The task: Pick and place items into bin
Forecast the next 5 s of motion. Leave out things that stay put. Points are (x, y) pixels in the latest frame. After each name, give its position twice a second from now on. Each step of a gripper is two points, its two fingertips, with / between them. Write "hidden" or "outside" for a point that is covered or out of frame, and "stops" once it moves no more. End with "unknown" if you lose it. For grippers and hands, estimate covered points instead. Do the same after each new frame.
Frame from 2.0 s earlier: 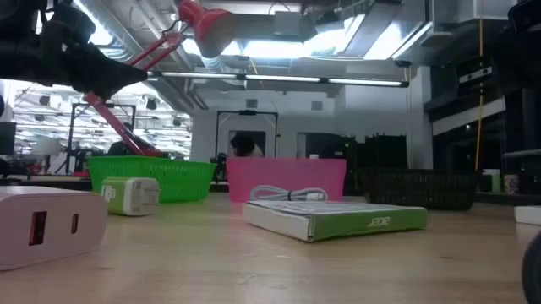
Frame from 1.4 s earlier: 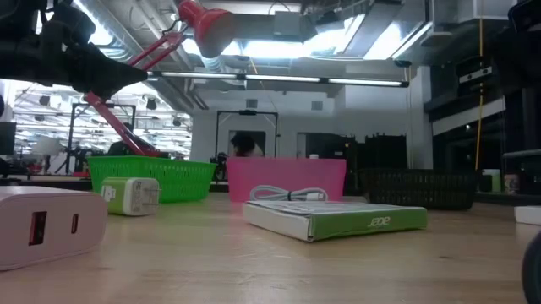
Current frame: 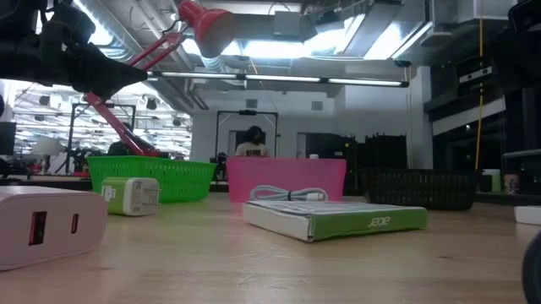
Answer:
robot's right gripper: (493, 47)/(493, 47) (493, 47)/(493, 47) (493, 47)/(493, 47) (493, 47)/(493, 47) (493, 47)/(493, 47) (493, 47)/(493, 47) (493, 47)/(493, 47) (491, 47)/(491, 47) (491, 47)/(491, 47) (463, 59)/(463, 59) (445, 59)/(445, 59)

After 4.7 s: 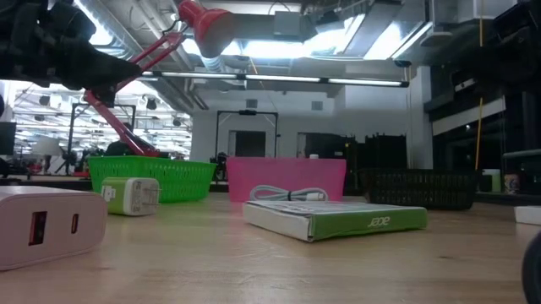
robot's left gripper: (138, 70)/(138, 70) (158, 73)/(158, 73) (190, 48)/(190, 48) (213, 47)/(213, 47) (235, 85)/(235, 85) (240, 135)/(240, 135) (248, 129)/(248, 129) (267, 102)/(267, 102) (301, 133)/(301, 132) (319, 178)/(319, 178) (320, 179)/(320, 179)
robot's right gripper: (454, 63)/(454, 63) (433, 54)/(433, 54) (409, 61)/(409, 61) (417, 69)/(417, 69) (438, 105)/(438, 105) (441, 144)/(441, 144) (428, 136)/(428, 136) (426, 131)/(426, 131) (421, 133)/(421, 133) (419, 142)/(418, 142) (420, 173)/(420, 173)

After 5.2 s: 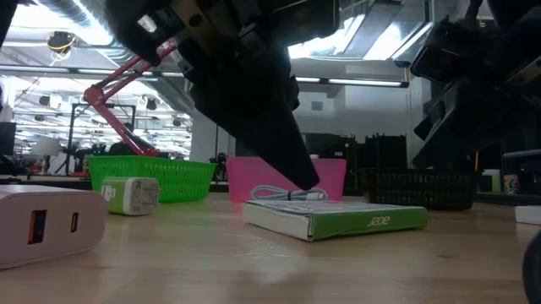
green and white Acer box: (335, 218) (339, 217) (338, 216) (337, 215) (336, 215) (327, 210) (321, 193) (317, 167) (318, 133) (313, 76) (289, 69)
robot's left gripper: (311, 184)/(311, 184) (309, 217)/(309, 217) (295, 223)/(295, 223) (293, 225)/(293, 225) (291, 227)/(291, 227) (281, 244)/(281, 244) (287, 247)/(287, 247) (275, 180)/(275, 180) (242, 109)/(242, 109) (214, 59)/(214, 59) (199, 56)/(199, 56)
robot's right gripper: (415, 172)/(415, 173) (402, 170)/(402, 170) (406, 170)/(405, 172) (399, 162)/(394, 178) (372, 203)/(373, 219) (357, 201)/(357, 221) (356, 191)/(355, 201) (350, 170)/(350, 172) (358, 117)/(357, 119) (347, 71)/(347, 73) (310, 66)/(310, 67)

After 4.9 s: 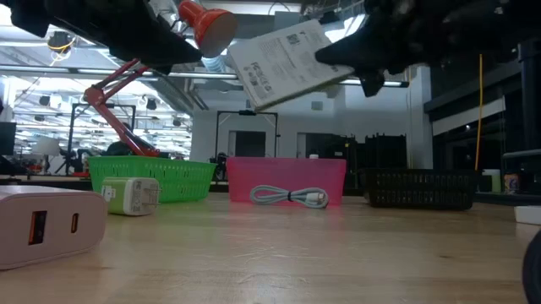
green and white Acer box: (289, 64) (290, 90) (287, 106) (289, 111) (298, 128) (300, 145) (300, 157) (299, 165) hidden hidden hidden
robot's right gripper: (315, 65)/(314, 66) (306, 84)/(306, 85) (305, 108)/(305, 109) (301, 95)/(301, 96) (314, 121)/(314, 121) (314, 137)/(315, 138) (307, 151)/(310, 156) (291, 125)/(293, 128) (290, 69)/(290, 74) (303, 49)/(300, 55) (331, 48)/(328, 52)

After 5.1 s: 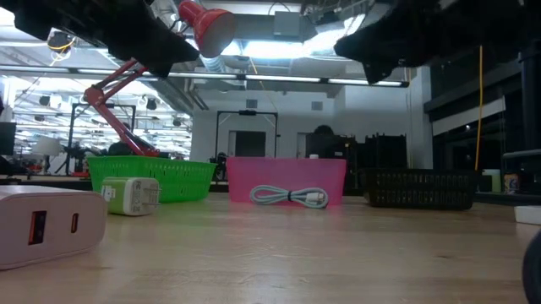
green and white wall charger: (130, 196) (130, 196) (130, 196) (130, 196) (130, 196) (130, 196) (129, 196) (134, 160) (150, 100) (161, 65) (167, 63)
robot's left gripper: (196, 54)/(196, 54) (197, 42)/(197, 42) (178, 67)/(176, 65) (164, 102)/(148, 90) (160, 128)/(137, 121) (146, 191)/(121, 197) (141, 203)/(118, 209) (141, 189)/(116, 192) (170, 107)/(149, 102) (178, 73)/(160, 64) (180, 70)/(164, 60)
robot's right gripper: (336, 54)/(335, 55) (336, 53)/(336, 54) (335, 53)/(334, 54) (335, 55)/(334, 55) (336, 58)/(335, 58) (336, 58)/(335, 59) (336, 60)/(336, 60) (336, 61)/(336, 62) (339, 69)/(338, 70) stops

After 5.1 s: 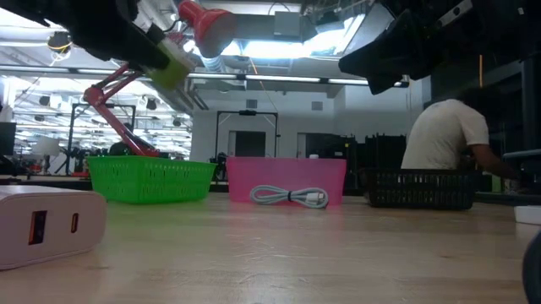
green and white wall charger: (168, 64) (165, 88) (161, 114) (158, 130) hidden hidden hidden hidden hidden hidden hidden
robot's left gripper: (183, 73)/(169, 65) (184, 101)/(176, 97) (166, 124)/(163, 122) (161, 150)/(160, 151) (156, 175)/(154, 179) (159, 171)/(157, 177) (179, 110)/(176, 108) (160, 74)/(157, 69) (122, 51)/(122, 51) (115, 59)/(114, 59) (118, 89)/(118, 88)
robot's right gripper: (339, 71)/(339, 72) (339, 71)/(339, 72) (339, 72)/(339, 72) (340, 72)/(339, 72) (339, 72)/(339, 73) (340, 72)/(339, 73) (340, 72)/(339, 73) (340, 72)/(339, 73) (341, 72)/(340, 72) (380, 58)/(375, 60) outside/(405, 25)

